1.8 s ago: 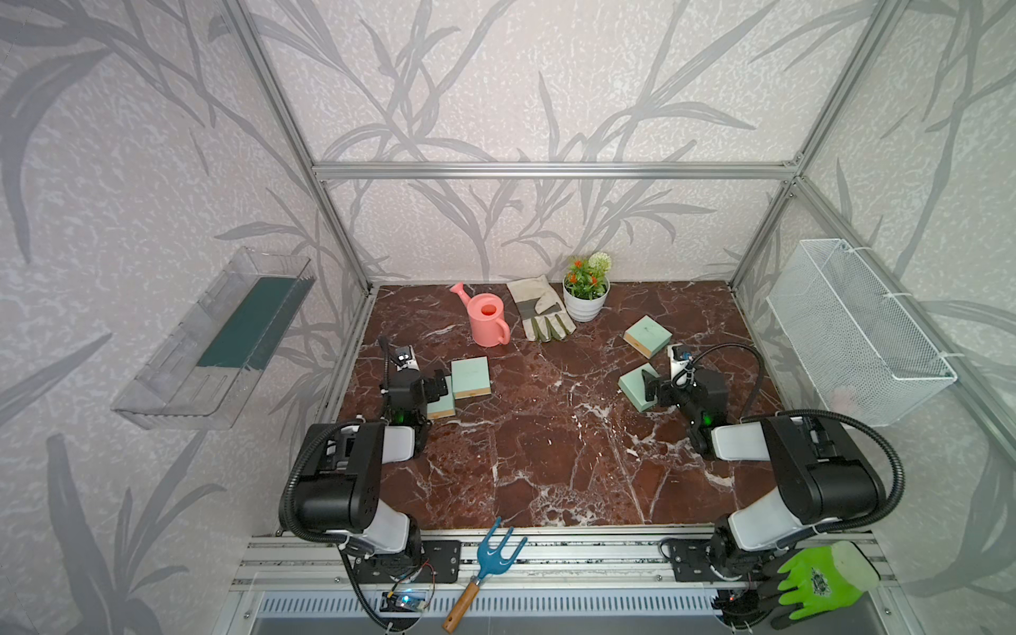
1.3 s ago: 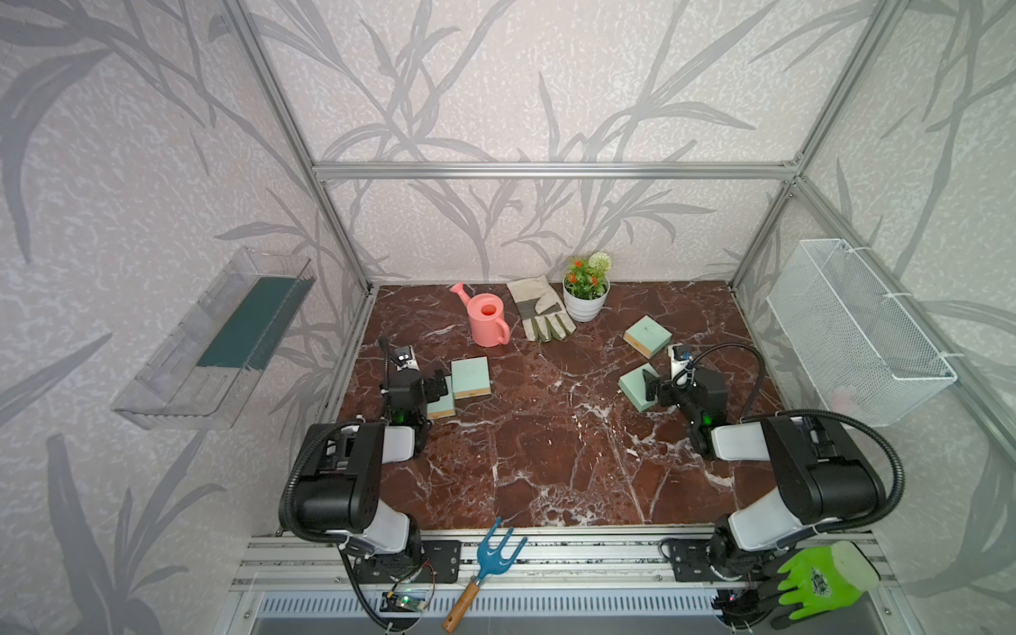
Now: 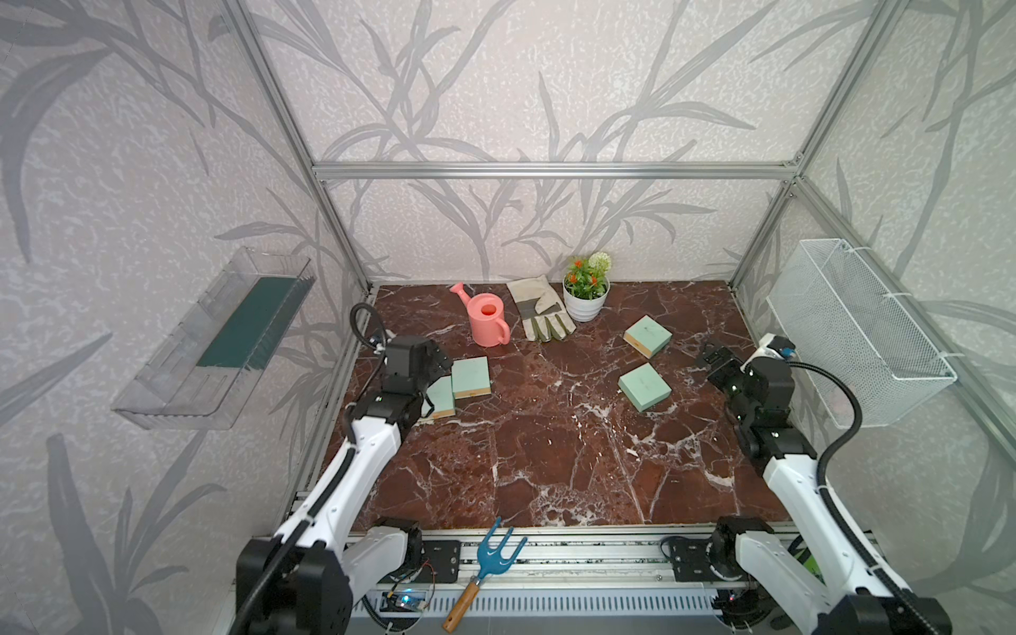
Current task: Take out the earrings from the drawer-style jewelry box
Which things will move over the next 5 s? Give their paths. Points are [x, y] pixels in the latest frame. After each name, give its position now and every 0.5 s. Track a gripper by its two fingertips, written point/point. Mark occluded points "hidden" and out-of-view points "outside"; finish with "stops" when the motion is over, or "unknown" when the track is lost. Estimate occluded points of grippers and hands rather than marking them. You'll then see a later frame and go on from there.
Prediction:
mint green drawer-style jewelry box: [470, 378] [470, 378] [477, 377] [497, 380] [518, 385] [529, 389] [541, 399] [560, 419] [579, 432] stops
robot's left gripper: [405, 376]/[437, 349] [443, 372]/[473, 358] [455, 370]/[485, 360] [482, 378]/[512, 371] [505, 377]/[532, 369] [515, 377]/[532, 371] [520, 391]/[533, 386] [541, 426]/[556, 422] [542, 443]/[559, 441] [562, 424]/[579, 421] [569, 430]/[585, 427]
robot's right gripper: [706, 341]/[736, 366] [625, 373]/[656, 385] [613, 385]/[642, 396] [603, 389]/[631, 400] [555, 382]/[579, 387] [541, 382]/[554, 387] [542, 388]/[554, 393] [565, 409]/[576, 413] [589, 391]/[607, 395] [602, 461]/[617, 461] [585, 460]/[599, 461]

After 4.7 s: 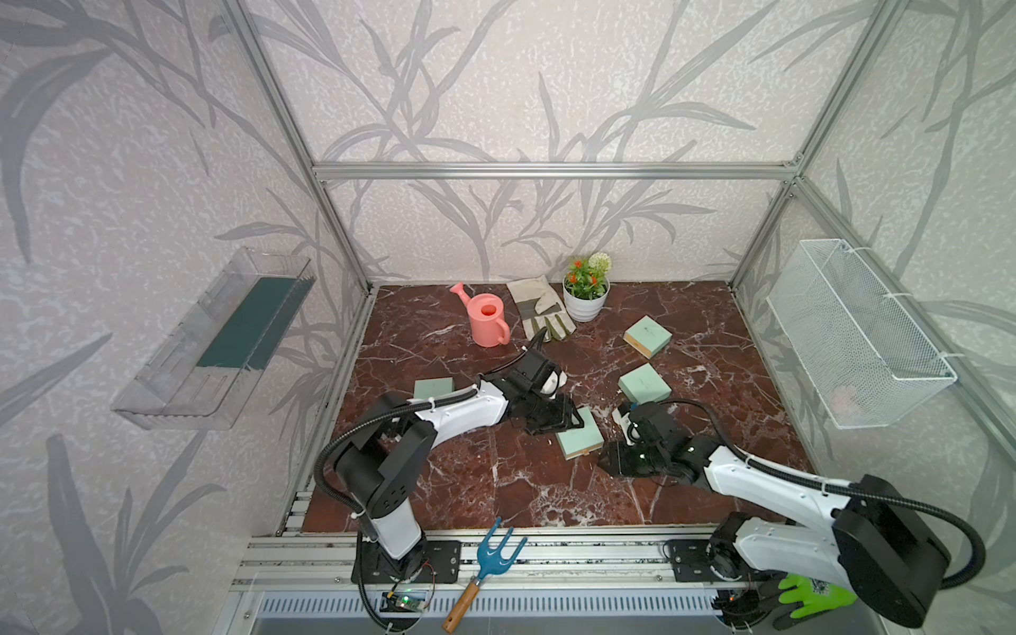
robot's left gripper: [567, 427]/[583, 424] [570, 431]/[585, 427] [570, 431]/[585, 427] [569, 431]/[585, 428] [569, 432]/[585, 429] [570, 426]/[587, 424] [559, 425]/[584, 427] [549, 427]/[581, 452] [551, 422]/[581, 451] [563, 424]/[590, 456] [562, 422]/[589, 454]
robot's right gripper: [597, 462]/[611, 463] [581, 455]/[595, 456] [578, 453]/[588, 454] [582, 453]/[584, 453] [587, 453]/[588, 453] [596, 464]/[597, 464] [603, 468]/[604, 468] [592, 457]/[592, 456] [600, 463]/[600, 463] [605, 467]/[605, 467] [608, 469]/[608, 469]

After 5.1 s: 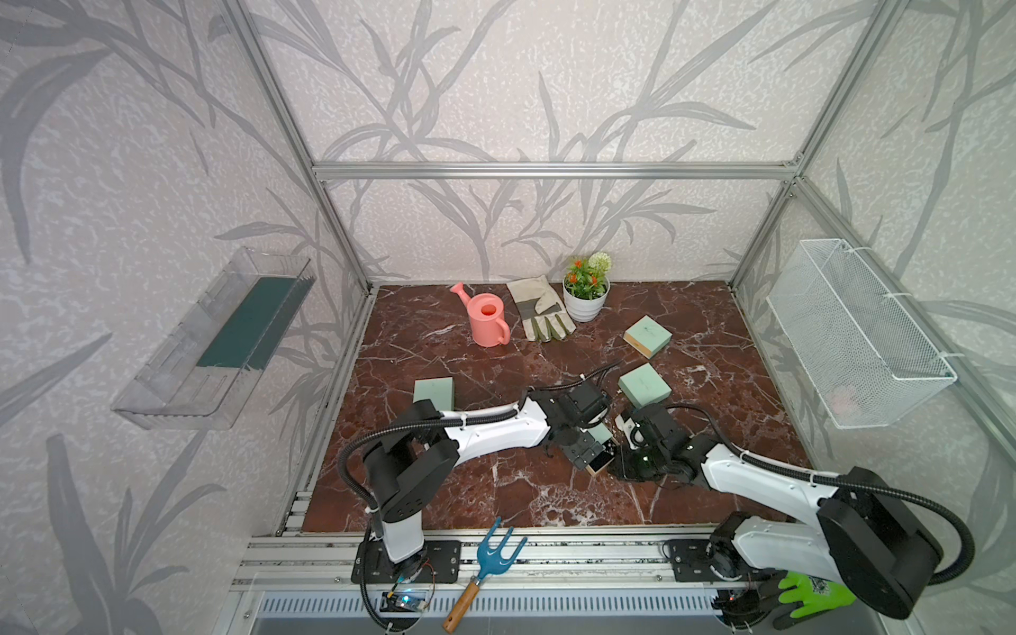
robot's left gripper: [562, 421]/[589, 454] [562, 421]/[590, 452] [562, 420]/[590, 452] [563, 421]/[590, 452] [560, 398]/[594, 423] [509, 397]/[546, 412] [507, 408]/[543, 426] stops
robot's right gripper: [608, 470]/[609, 470] [613, 473]/[613, 473] [618, 478]/[619, 478] [619, 477]/[630, 479] [625, 454]/[636, 453] [610, 457]/[619, 454] [608, 459]/[617, 456] [607, 458]/[615, 454] [607, 459]/[614, 456] [609, 455]/[614, 453] [608, 445]/[612, 444]

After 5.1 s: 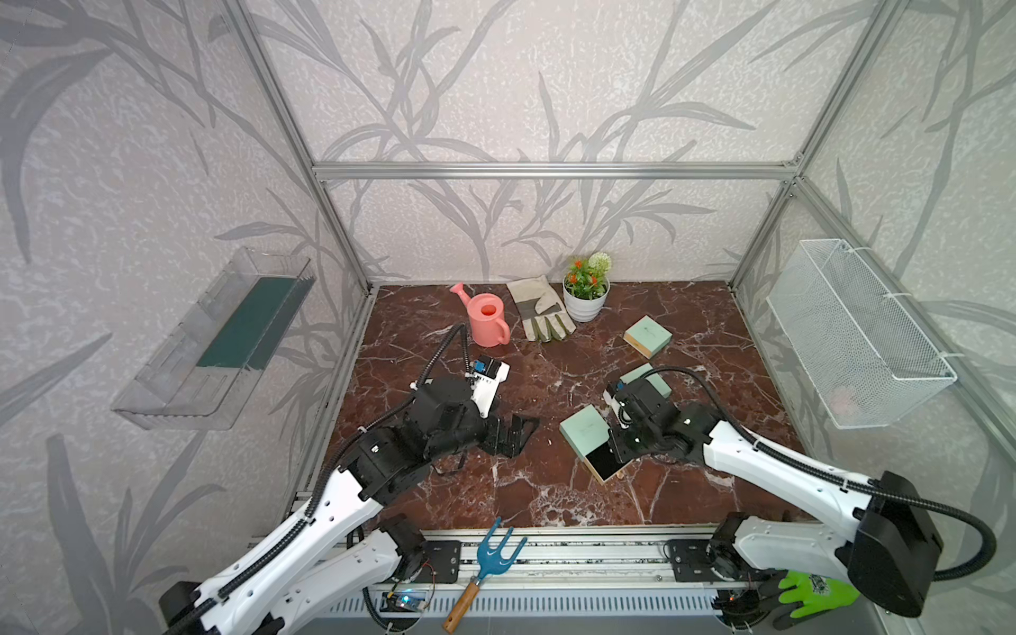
small earring: [614, 454] [605, 435] [578, 383] [571, 364] stops
robot's left gripper: [502, 403]/[539, 421] [500, 400]/[537, 418] [497, 383]/[536, 399] [495, 385]/[533, 399] [499, 387]/[536, 401] [499, 386]/[536, 400] [500, 386]/[536, 400] [504, 389]/[539, 403] [525, 403]/[555, 419] stops
robot's right gripper: [609, 444]/[613, 442] [598, 420]/[602, 419] [573, 371]/[576, 370] [571, 357]/[574, 356] [571, 362]/[574, 362] [574, 364]/[577, 363] [570, 360]/[578, 360] [593, 379]/[602, 377] [613, 449]/[623, 447] stops

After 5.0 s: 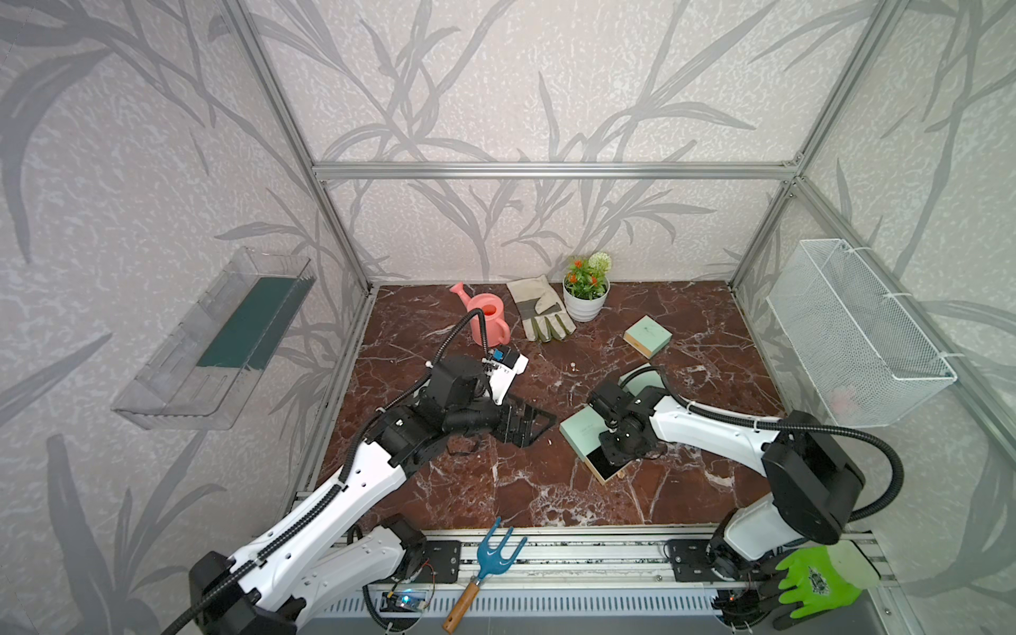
small earring: hidden hidden hidden hidden [595, 423] [576, 395] stops
robot's right gripper: [616, 455]/[624, 453] [618, 454]/[623, 452] [620, 451]/[623, 450] [618, 445]/[621, 444] [597, 404]/[600, 403] [576, 377]/[578, 376] [575, 386]/[577, 385] stops

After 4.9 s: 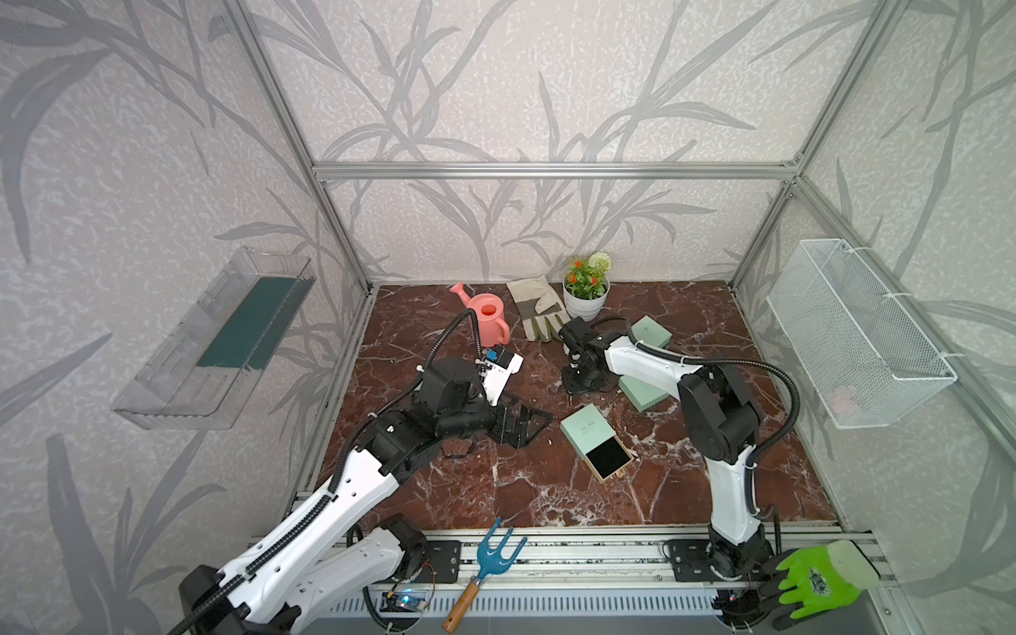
robot's left gripper: [521, 400]/[551, 418] [519, 395]/[551, 409] [553, 402]/[584, 397] [569, 406]/[597, 398] [581, 415]/[609, 409] [583, 418]/[612, 413] [584, 419]/[612, 414] [581, 413]/[611, 408] [545, 418]/[575, 411] [567, 457]/[589, 453] [568, 451]/[583, 446]
robot's right gripper: [571, 389]/[578, 388] [590, 382]/[597, 381] [636, 453]/[642, 453] [630, 478]/[634, 479] [618, 470]/[622, 471] [613, 465]/[616, 466] [607, 459]/[611, 460] [615, 461]/[620, 463] [613, 437]/[647, 446] [592, 430]/[619, 435] [588, 429]/[605, 434]

